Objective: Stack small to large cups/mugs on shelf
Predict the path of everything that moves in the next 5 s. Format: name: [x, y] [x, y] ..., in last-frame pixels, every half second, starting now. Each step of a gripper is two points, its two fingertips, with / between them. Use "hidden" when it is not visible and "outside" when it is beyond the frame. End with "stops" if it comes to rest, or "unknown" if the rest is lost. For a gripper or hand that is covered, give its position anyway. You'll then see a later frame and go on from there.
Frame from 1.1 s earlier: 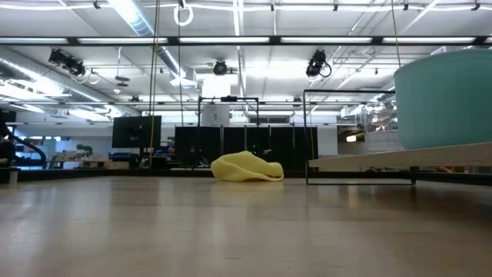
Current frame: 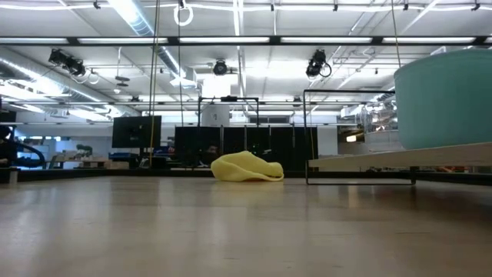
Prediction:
robot's left gripper: outside outside outside outside outside outside outside outside [117, 34]/[113, 29] [126, 52]/[123, 49] [130, 67]/[128, 65]
robot's right gripper: outside outside outside outside outside outside outside outside [407, 10]/[406, 11] [388, 54]/[387, 55] [383, 67]/[383, 67]

